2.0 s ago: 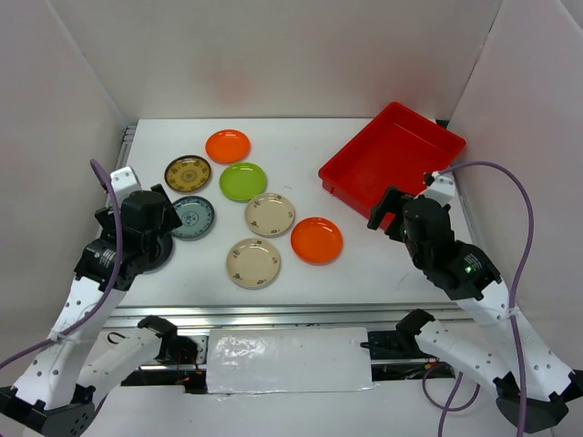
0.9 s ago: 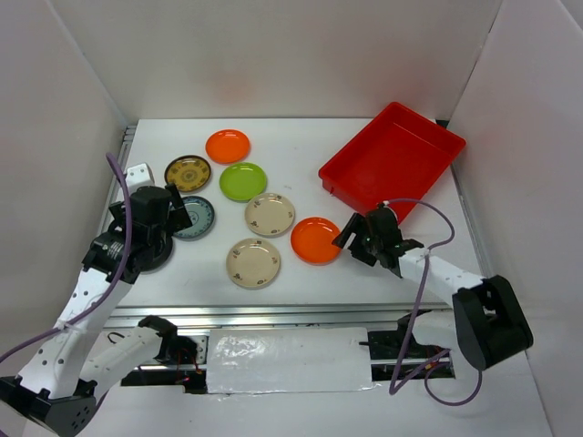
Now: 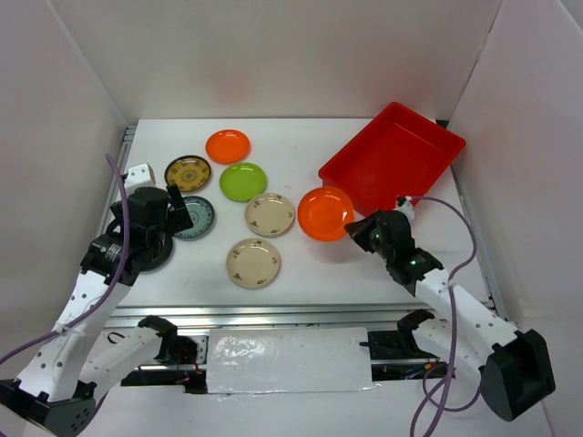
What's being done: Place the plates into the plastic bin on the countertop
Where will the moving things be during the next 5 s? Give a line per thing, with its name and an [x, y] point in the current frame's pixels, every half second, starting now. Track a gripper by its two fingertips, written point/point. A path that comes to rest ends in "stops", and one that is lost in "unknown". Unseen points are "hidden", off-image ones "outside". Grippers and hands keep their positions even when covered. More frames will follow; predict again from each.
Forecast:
orange plate: [325, 214] [387, 166] [380, 167] [378, 170] [378, 170] [378, 170] [378, 170] [378, 170] [378, 170] hidden hidden
beige floral plate: [253, 263] [253, 263] [253, 263] [253, 263] [253, 263] [253, 263] [278, 240] [331, 195] [382, 155] [379, 168] [378, 169]
robot's right gripper: [348, 226]/[348, 226] [408, 180]/[408, 180] [396, 175]/[396, 176] [386, 162]/[401, 182] [294, 207]/[315, 212] [268, 253]/[283, 256] [271, 265]/[271, 265] [336, 181]/[336, 181] [396, 165]/[396, 165] [392, 163]/[405, 180] [339, 151]/[364, 165]

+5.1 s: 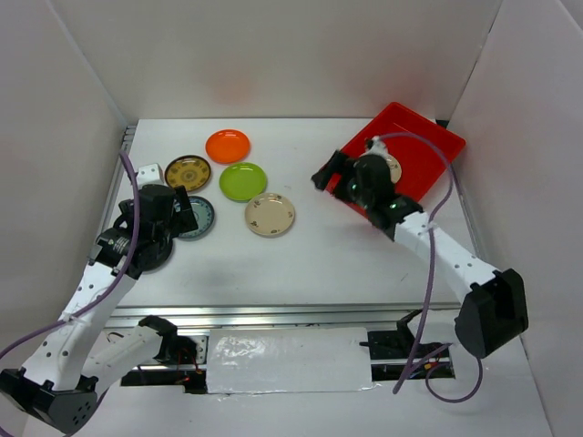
beige floral plate: [270, 215] [270, 215] [268, 215] [297, 184] [385, 163] [380, 168] stops
blue patterned plate: [190, 218] [190, 218] [190, 218] [190, 218] [190, 218] [190, 218] [190, 218] [190, 218] [190, 218] [190, 218] [247, 192]
robot's left gripper: [154, 224]/[188, 215] [154, 224]/[189, 215] [155, 224]/[190, 215] [156, 224]/[190, 215] [157, 224]/[191, 215] [157, 224]/[191, 215] [155, 224]/[189, 215] [145, 228]/[179, 215] stops
robot's right gripper: [315, 177]/[340, 188] [283, 217]/[303, 227] [289, 219]/[289, 219] [319, 190]/[319, 190] [401, 175]/[401, 175] [394, 167]/[404, 183] [340, 134]/[363, 150] [227, 217]/[248, 227] [205, 210]/[223, 222] [206, 221]/[213, 225] [209, 224]/[209, 224]

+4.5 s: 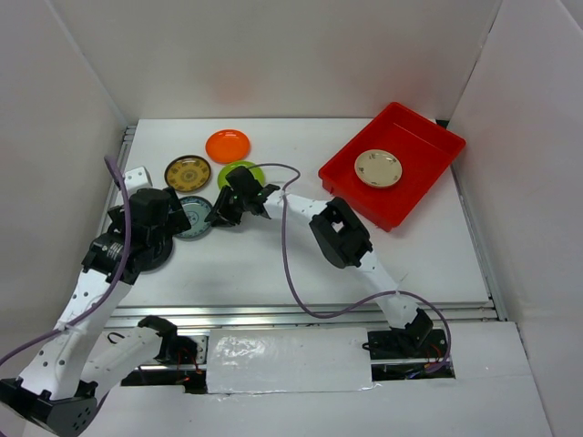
blue patterned plate: [190, 218] [252, 189] [314, 161] [369, 148] [376, 164] stops
green plate: [240, 180] [240, 180] [240, 180] [240, 180] [240, 180] [240, 180] [243, 179] [252, 176] [262, 177] [280, 190] [339, 171]
robot's left gripper: [144, 228]/[178, 215] [141, 227]/[176, 215] [142, 227]/[177, 214] [146, 224]/[181, 213] [176, 224]/[207, 213] [209, 218]/[230, 200] [224, 198]/[239, 182] [232, 189]/[232, 188] [246, 179]/[246, 179] [262, 194]/[262, 194] [223, 191]/[246, 176]
robot's right gripper: [206, 222]/[213, 226] [211, 225]/[211, 225] [267, 176]/[267, 176] [384, 168]/[384, 168] [382, 163]/[392, 182] [376, 152]/[389, 172] [324, 201]/[332, 204] [332, 201]/[340, 202] [309, 193]/[322, 200] [304, 191]/[310, 195] [354, 176]/[354, 176]

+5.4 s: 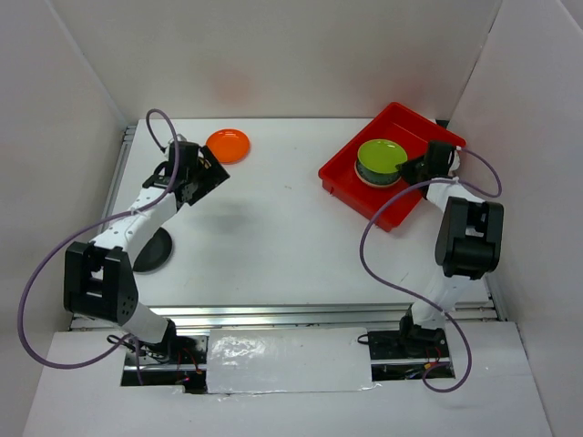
yellow plate with dark rim: [188, 174] [188, 174] [188, 174] [187, 174] [185, 176] [235, 184] [273, 199] [332, 165] [387, 155] [380, 165] [379, 167]
robot's left gripper: [204, 193]/[226, 176] [195, 200]/[217, 182] [182, 209]/[197, 187] [173, 195]/[180, 179] [171, 189]/[171, 189] [213, 188]/[213, 188] [253, 201]/[253, 201] [225, 196]/[249, 184] [207, 197]/[228, 181] [207, 195]/[228, 179] [198, 171]/[212, 152]
robot's right gripper: [398, 168]/[398, 168] [399, 156]/[410, 181] [360, 176]/[372, 191] [331, 198]/[340, 202] [332, 198]/[342, 201] [299, 182]/[315, 189] [290, 193]/[296, 197] [350, 168]/[350, 168] [405, 161]/[405, 162] [406, 146]/[419, 171] [356, 190]/[368, 204]

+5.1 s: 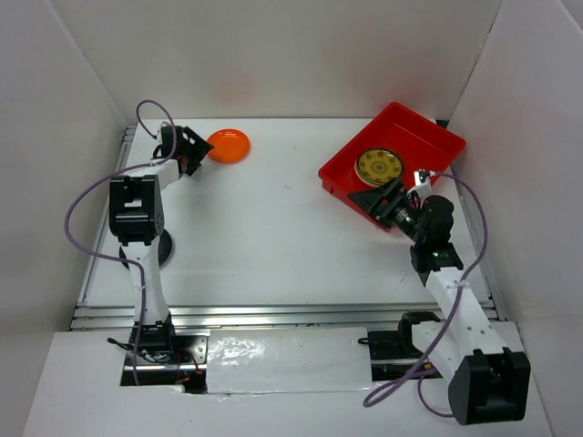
orange plate: [228, 147] [229, 147] [257, 166] [291, 184] [304, 185] [348, 165] [377, 158] [381, 164] stops
black plate: [147, 249] [147, 249] [147, 249] [147, 249] [147, 249] [147, 249] [147, 249] [147, 249] [147, 249] [147, 248] [148, 232]
robot's left gripper: [199, 165]/[212, 148] [211, 152]/[211, 152] [237, 157]/[237, 157] [268, 181]/[268, 181] [268, 183]/[270, 182] [218, 201]/[243, 187] [185, 213]/[210, 196] [165, 225]/[187, 202] [147, 263]/[154, 232] [149, 282]/[149, 252] [147, 259]/[146, 248]
robot's right gripper: [350, 193]/[362, 204] [346, 199]/[358, 205] [321, 188]/[337, 197] [310, 175]/[325, 183] [314, 187]/[314, 187] [371, 171]/[371, 171] [398, 163]/[399, 165] [405, 146]/[417, 172] [340, 177]/[354, 192] [328, 184]/[339, 197] [330, 183]/[338, 197]

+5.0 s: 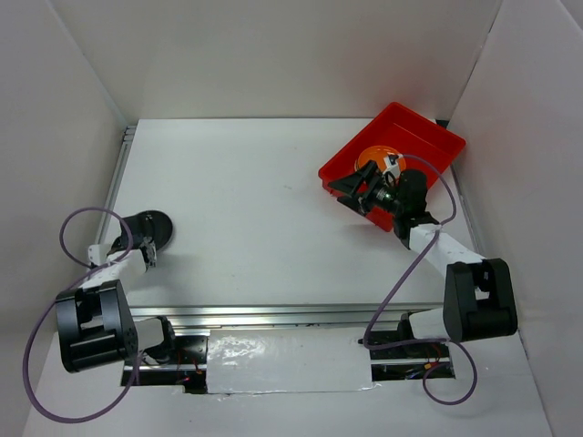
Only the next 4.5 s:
black plate: [148, 233] [172, 221] [199, 211] [245, 192] [291, 164] [341, 140] [358, 150] [375, 160] [382, 164] [382, 164]
robot's left gripper: [147, 259]/[146, 248] [149, 245]/[149, 244] [168, 223]/[169, 222] [221, 207]/[221, 207] [214, 212]/[233, 196] [191, 208]/[218, 196] [185, 221]/[213, 212] [185, 221]/[213, 213] [173, 211]/[203, 201] [137, 210]/[171, 197]
robot's right gripper: [330, 183]/[338, 197] [331, 183]/[339, 198] [297, 189]/[309, 200] [261, 207]/[274, 215] [276, 204]/[276, 204] [391, 146]/[391, 146] [387, 166]/[389, 169] [389, 164]/[400, 188] [374, 164]/[397, 180] [388, 207]/[421, 212]

